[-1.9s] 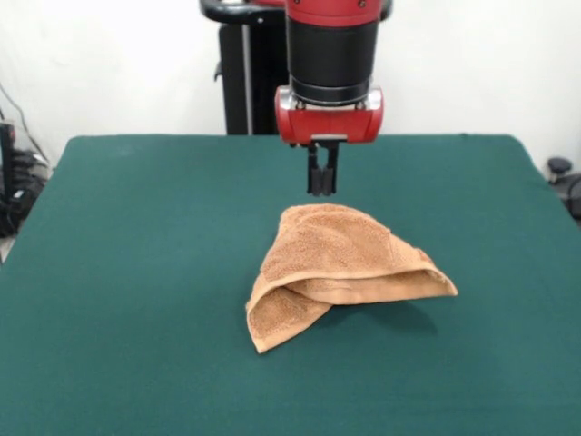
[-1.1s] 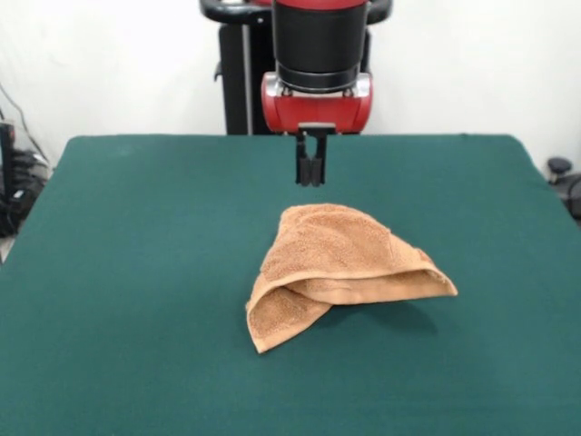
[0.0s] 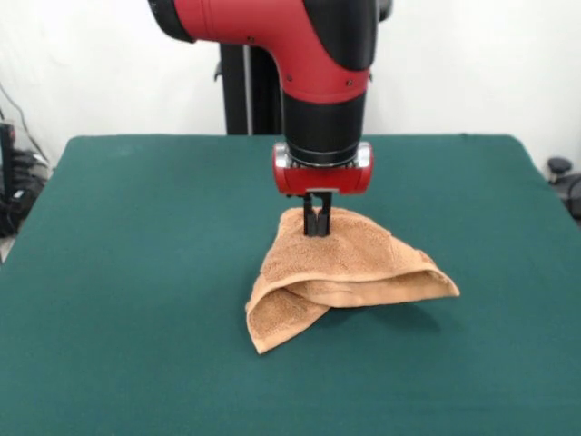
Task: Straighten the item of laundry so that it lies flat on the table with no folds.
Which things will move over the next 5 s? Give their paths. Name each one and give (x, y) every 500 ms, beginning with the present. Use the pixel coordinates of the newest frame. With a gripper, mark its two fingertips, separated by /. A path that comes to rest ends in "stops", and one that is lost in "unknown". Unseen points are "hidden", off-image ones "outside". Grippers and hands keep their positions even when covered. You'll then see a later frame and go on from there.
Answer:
gripper: (321, 237)/(321, 237) (322, 242)/(322, 242) (322, 242)/(322, 242) (322, 243)/(322, 243) (321, 244)/(321, 244) (321, 244)/(321, 244) (321, 245)/(321, 245) (316, 248)/(316, 248) (315, 246)/(315, 246) stops

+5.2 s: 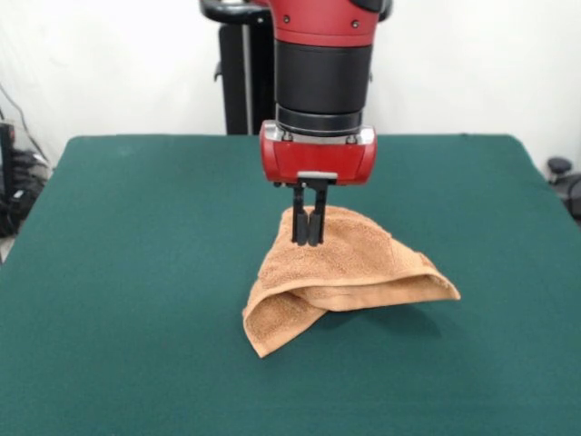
orange towel: (333, 273) (333, 273) (333, 273) (333, 273) (333, 273) (333, 273) (330, 297) (324, 284) (323, 277) stops
gripper: (312, 246)/(312, 246) (326, 246)/(326, 246) (326, 246)/(326, 246) (326, 230)/(326, 230) (337, 151)/(337, 151) (334, 179)/(334, 179) (317, 278)/(317, 278) (306, 259)/(306, 259) (304, 249)/(304, 249) (298, 246)/(298, 246) (297, 246)/(297, 246)

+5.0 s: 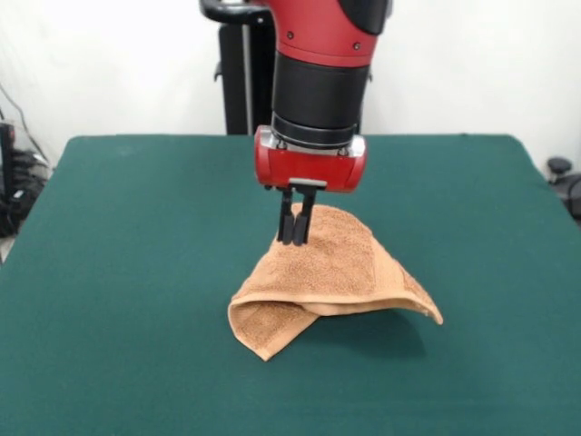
gripper: (293, 246)/(293, 246) (285, 235)/(285, 235) (285, 233)/(285, 233) (287, 236)/(287, 236) (293, 251)/(293, 251) (301, 252)/(301, 252) (316, 260)/(316, 260) (330, 264)/(307, 264) (341, 267)/(299, 266) stops

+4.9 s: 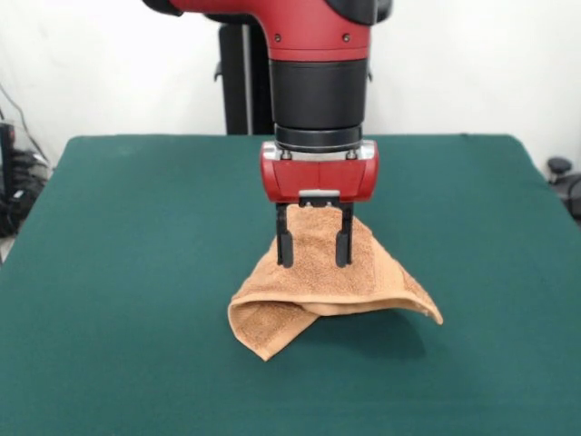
orange towel: (323, 277) (323, 277) (323, 277) (323, 277) (323, 277) (323, 277) (324, 277) (326, 279) (330, 283) (332, 288) (327, 287)
gripper: (341, 267)/(299, 267) (351, 262)/(309, 262) (390, 205)/(355, 208) (379, 199)/(346, 200) (361, 206)/(328, 201) (360, 198)/(326, 189) (357, 209)/(322, 199) (364, 237)/(330, 228) (376, 257)/(343, 247) (389, 274)/(355, 264) (378, 285)/(353, 277)

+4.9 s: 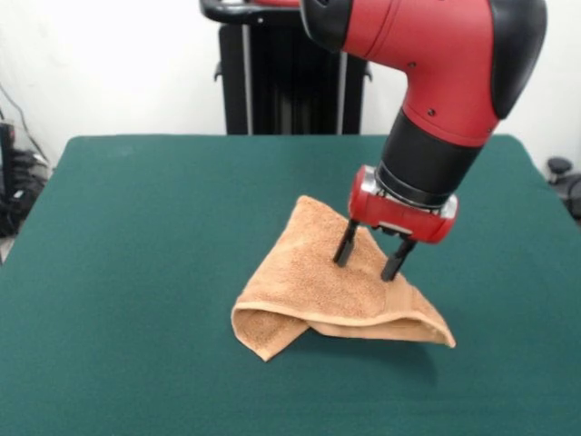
gripper: (385, 280)/(350, 269) (370, 286)/(370, 286) (364, 284)/(364, 284) (361, 286)/(361, 286) (365, 278)/(365, 278) (360, 262)/(360, 262) (362, 274)/(362, 274) (364, 281)/(364, 281) (363, 284)/(363, 284) (388, 289)/(347, 276) (388, 291)/(347, 278)

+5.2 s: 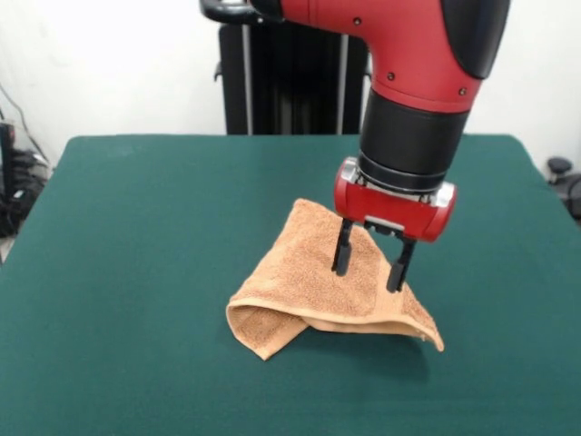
gripper: (391, 292)/(351, 279) (414, 269)/(381, 250) (413, 231)/(388, 207) (402, 226)/(379, 201) (408, 227)/(384, 202) (390, 254)/(370, 227) (380, 265)/(362, 238) (383, 268)/(365, 240) (388, 270)/(369, 242) (395, 257)/(376, 229) (422, 254)/(401, 224)

